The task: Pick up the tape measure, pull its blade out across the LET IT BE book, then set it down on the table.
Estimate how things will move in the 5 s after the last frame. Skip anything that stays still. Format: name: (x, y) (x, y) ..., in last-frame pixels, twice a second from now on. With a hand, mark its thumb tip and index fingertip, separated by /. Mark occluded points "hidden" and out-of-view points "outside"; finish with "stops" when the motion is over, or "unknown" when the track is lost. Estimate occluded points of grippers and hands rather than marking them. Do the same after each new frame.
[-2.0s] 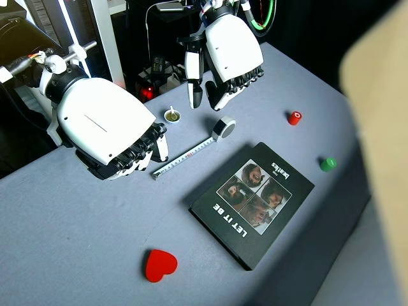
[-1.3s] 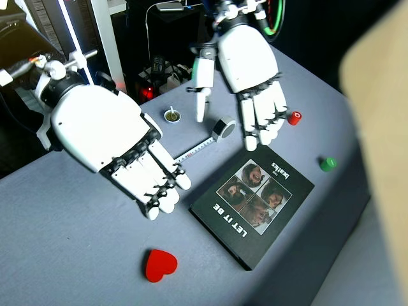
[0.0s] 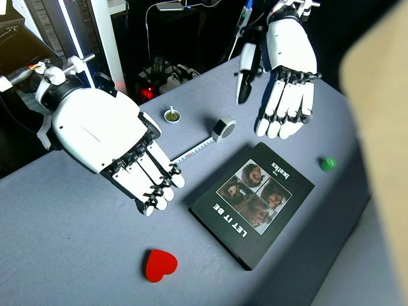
right robot hand: (240, 102)/(260, 133) (231, 97)/(242, 123) (232, 108)/(242, 132) (232, 113)/(244, 135) (232, 115)/(247, 136) (226, 113)/(240, 134) (222, 111)/(236, 131) (218, 113)/(232, 133) (216, 115)/(230, 134) (215, 119)/(229, 138) (215, 122)/(229, 141)

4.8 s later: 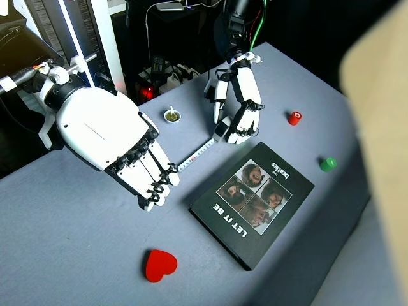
silver and black tape measure: (220, 131) (219, 130) (220, 130) (220, 130) (221, 130) (220, 129) (219, 128) (231, 127) (254, 125) (276, 130) (287, 130)
left robot hand: (154, 149)/(175, 182) (154, 149)/(175, 182) (154, 149)/(175, 182) (154, 149)/(175, 182) (154, 148)/(176, 182) (156, 146)/(179, 179) (158, 145)/(181, 176) (183, 141)/(209, 169) (223, 136)/(254, 158) (227, 156)/(251, 174) (230, 174)/(255, 188)
right robot hand: (216, 122)/(230, 141) (212, 123)/(228, 142) (212, 122)/(228, 143) (213, 122)/(229, 142) (217, 121)/(231, 140) (216, 120)/(229, 138) (215, 120)/(227, 136) (227, 117)/(238, 135) (248, 114)/(259, 135) (269, 120)/(284, 139) (280, 122)/(296, 140)

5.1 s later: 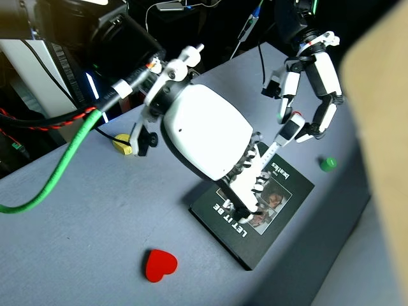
left robot hand: (231, 177)/(256, 190) (239, 178)/(265, 188) (243, 181)/(268, 189) (241, 186)/(262, 195) (241, 187)/(260, 197) (240, 189)/(256, 198) (239, 190)/(249, 199) (235, 195)/(241, 203) (228, 205)/(234, 213) (218, 219)/(227, 230) (208, 236)/(220, 249)

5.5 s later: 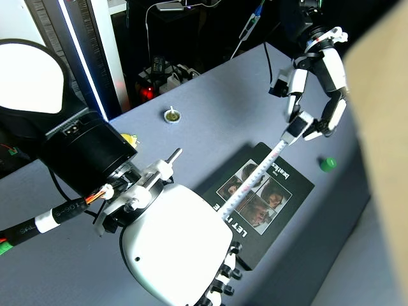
left robot hand: (198, 252)/(214, 268) (200, 239)/(218, 254) (198, 231)/(218, 248) (191, 232)/(213, 253) (178, 245)/(204, 268) (178, 244)/(205, 265) (181, 232)/(211, 253) (184, 222)/(215, 245) (187, 218)/(215, 237) (209, 201)/(233, 218) (220, 198)/(244, 209)

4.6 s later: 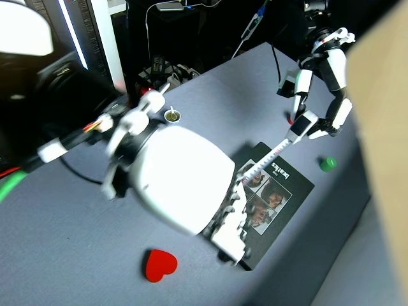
left robot hand: (215, 198)/(237, 214) (222, 198)/(245, 208) (224, 200)/(248, 209) (224, 201)/(250, 212) (224, 202)/(245, 213) (223, 203)/(231, 210) (218, 212)/(223, 217) (213, 228)/(217, 234) (208, 240)/(213, 246) (208, 236)/(216, 244) (208, 221)/(224, 232)

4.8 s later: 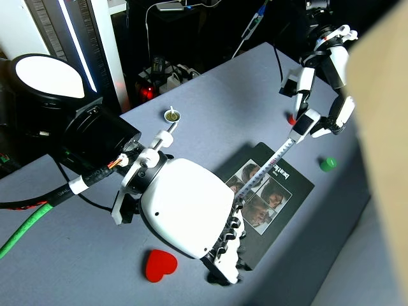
silver and black tape measure: (303, 128) (295, 129) (290, 133) (290, 137) (291, 138) (289, 137) (288, 136) (285, 133) (278, 126) (271, 119) (263, 118)
left robot hand: (207, 231)/(220, 242) (208, 206)/(231, 217) (208, 182)/(235, 194) (208, 177)/(235, 187) (208, 177)/(235, 187) (209, 175)/(235, 186) (210, 173)/(237, 183) (210, 170)/(237, 181) (208, 171)/(235, 182) (207, 173)/(234, 183) (211, 170)/(246, 180)
right robot hand: (295, 118)/(312, 136) (290, 120)/(305, 137) (285, 123)/(299, 140) (284, 127)/(298, 144) (285, 128)/(299, 145) (284, 128)/(298, 144) (283, 128)/(296, 143) (280, 124)/(294, 140) (273, 117)/(286, 133) (267, 109)/(279, 126) (259, 109)/(271, 125)

